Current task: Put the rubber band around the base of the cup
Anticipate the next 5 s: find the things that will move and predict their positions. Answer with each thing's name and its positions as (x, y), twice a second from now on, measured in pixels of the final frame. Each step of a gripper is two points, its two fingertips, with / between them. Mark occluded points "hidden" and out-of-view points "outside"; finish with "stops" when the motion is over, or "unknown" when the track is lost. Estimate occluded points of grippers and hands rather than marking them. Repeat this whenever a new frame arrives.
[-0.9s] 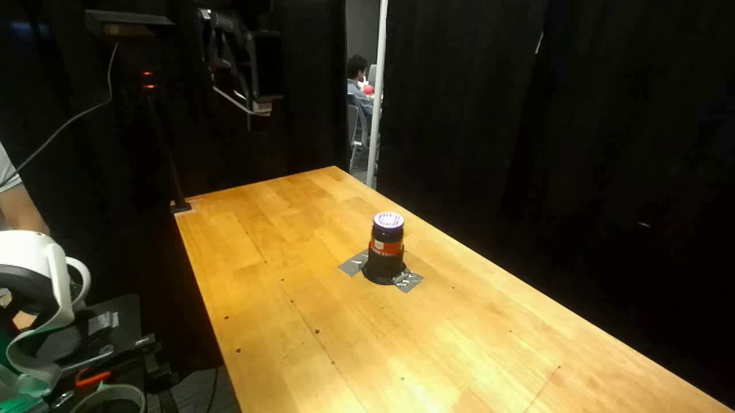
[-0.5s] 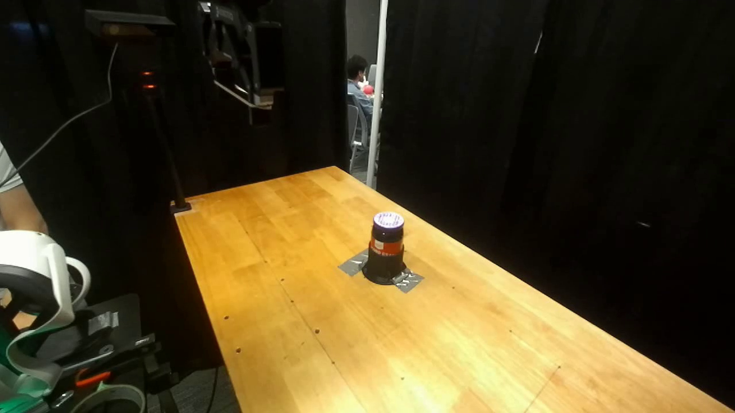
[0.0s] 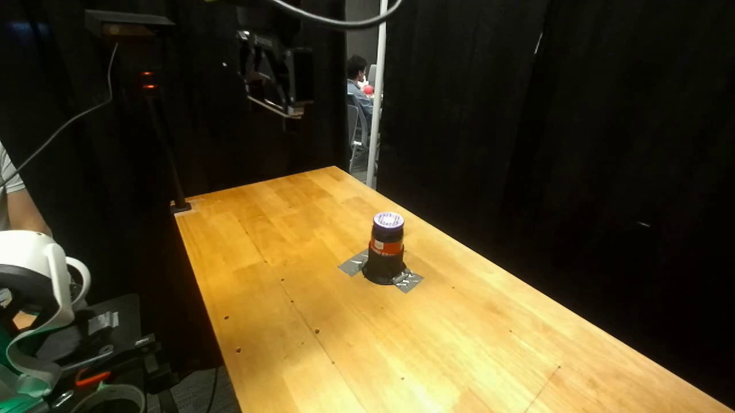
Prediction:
rubber band: (274, 107) (353, 159) (390, 192) (400, 209) (397, 220) (387, 225) (380, 229) (374, 235) (374, 237) (371, 237) (367, 235)
gripper: (293, 131)/(261, 113) (369, 175)/(340, 161) (407, 207)/(381, 193) (417, 227)/(391, 211) (410, 235)/(385, 218) (396, 243)/(372, 222) (390, 247)/(366, 223) (382, 254)/(358, 229) (380, 256)/(363, 238) (375, 254)/(371, 250) (374, 245)/(373, 244)

